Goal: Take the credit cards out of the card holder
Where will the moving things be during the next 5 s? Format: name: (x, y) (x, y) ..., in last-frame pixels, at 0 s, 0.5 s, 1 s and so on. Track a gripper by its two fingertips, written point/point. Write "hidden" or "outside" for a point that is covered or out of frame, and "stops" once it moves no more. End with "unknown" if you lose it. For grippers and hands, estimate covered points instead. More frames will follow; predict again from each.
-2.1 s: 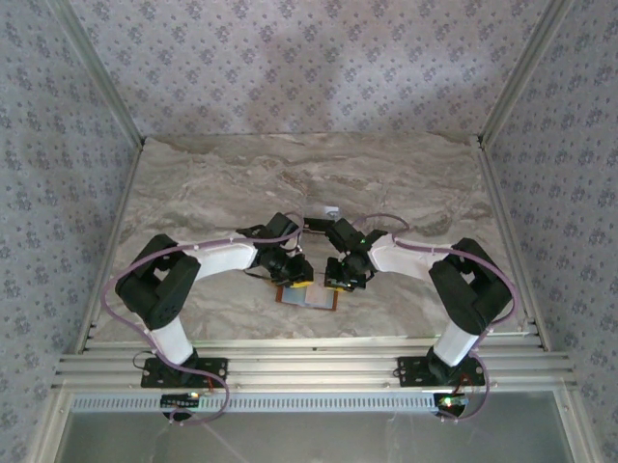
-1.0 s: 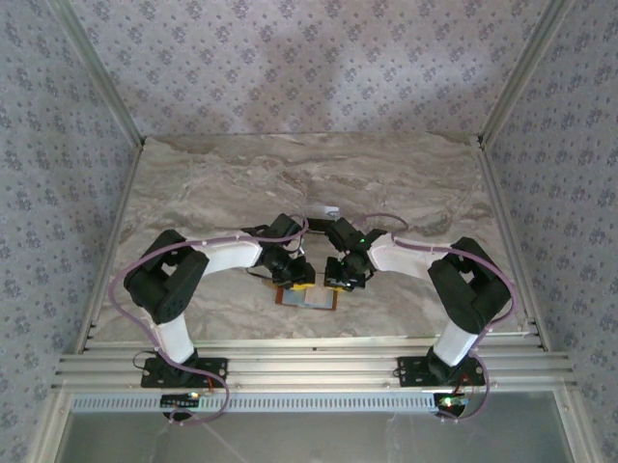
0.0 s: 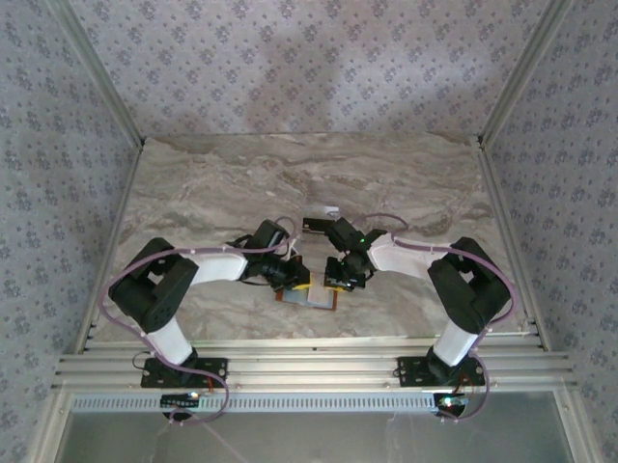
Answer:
pink credit card: (318, 288) (306, 288) (291, 282) (289, 258) (304, 219) (307, 196) (313, 194) (315, 196) (318, 197) stops
robot's left gripper: (311, 284)/(312, 284) (300, 283)/(300, 283) (287, 277)/(287, 276) (282, 249)/(283, 249) (297, 219)/(297, 220) (313, 193)/(313, 194) (319, 191)/(319, 192) (320, 200)/(320, 201) (326, 193)/(324, 202) (327, 184)/(326, 195) (324, 183)/(326, 190)
robot's right gripper: (330, 286)/(336, 288) (330, 286)/(336, 288) (329, 286)/(336, 287) (339, 270)/(348, 272) (353, 265)/(363, 268) (359, 270)/(368, 273) stops

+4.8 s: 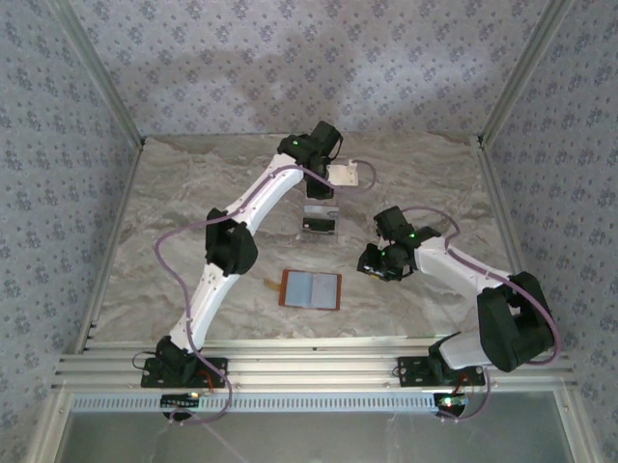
robot's left gripper: (327, 185)/(328, 194) (316, 189)/(322, 195) (317, 222)/(322, 223) (323, 260)/(328, 260) (336, 289)/(337, 289) (330, 296)/(330, 296) (329, 297)/(329, 297) (326, 296)/(326, 296) (310, 294)/(311, 294) (293, 291)/(294, 291) (275, 288)/(276, 288)
robot's right gripper: (362, 270)/(370, 273) (358, 266)/(367, 269) (352, 270)/(361, 272) (353, 274)/(361, 276) (354, 276)/(361, 279) (343, 279)/(347, 280) (338, 280)/(339, 280) stops

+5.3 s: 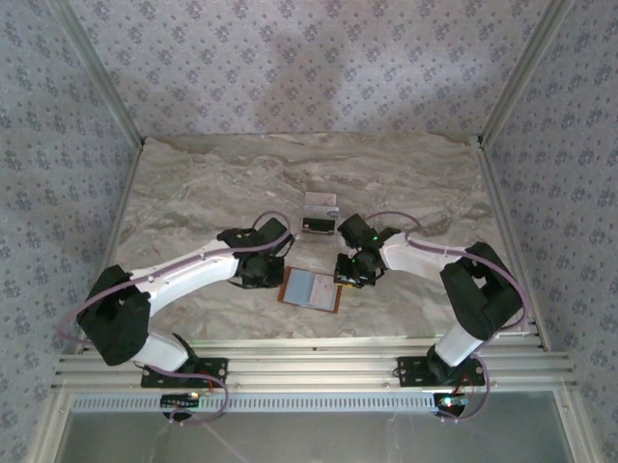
robot's left gripper: (271, 282)/(272, 282) (299, 283)/(302, 282) (310, 282)/(313, 282) (310, 286)/(314, 285) (307, 287)/(313, 286) (310, 289)/(316, 287) (307, 288)/(316, 286) (310, 289)/(321, 287) (310, 289)/(318, 287) stops

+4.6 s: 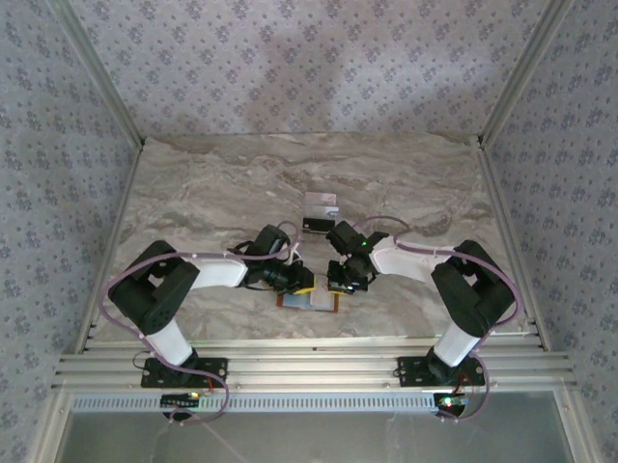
pale pink patterned credit card: (320, 291) (320, 291) (320, 291) (320, 291) (320, 291) (310, 291) (296, 287) (284, 275) (291, 250) (302, 227) (307, 209)
robot's left gripper: (313, 288)/(316, 287) (313, 287)/(315, 287) (312, 288)/(314, 288) (310, 290)/(313, 289) (311, 290)/(311, 290) (302, 287)/(303, 287) (289, 284)/(289, 284) (279, 272)/(279, 273) (287, 245)/(288, 245) (302, 216)/(302, 216) (311, 192)/(311, 193)
robot's right gripper: (334, 290)/(336, 291) (332, 289)/(337, 290) (327, 290)/(339, 292) (329, 290)/(337, 291) (329, 290)/(336, 291) (327, 290)/(337, 291) (329, 290)/(339, 291) (339, 282)/(348, 284) (357, 270)/(367, 272) (365, 273)/(374, 275) (370, 274)/(380, 276)

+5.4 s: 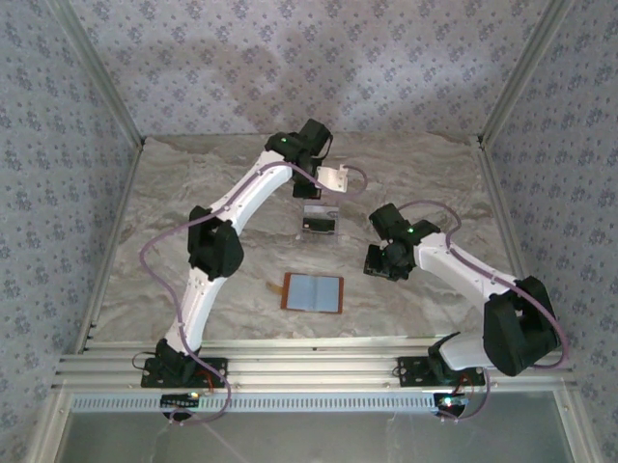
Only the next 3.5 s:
robot's left gripper: (316, 191)/(316, 191) (317, 194)/(317, 194) (321, 189)/(320, 196) (312, 178)/(315, 206) (252, 188)/(273, 209) (175, 220)/(206, 222) (178, 222)/(210, 220) (179, 222)/(212, 220)
robot's right gripper: (371, 272)/(380, 274) (371, 273)/(380, 275) (371, 273)/(380, 275) (373, 258)/(402, 265) (391, 229)/(425, 236) (410, 219)/(444, 223) stops

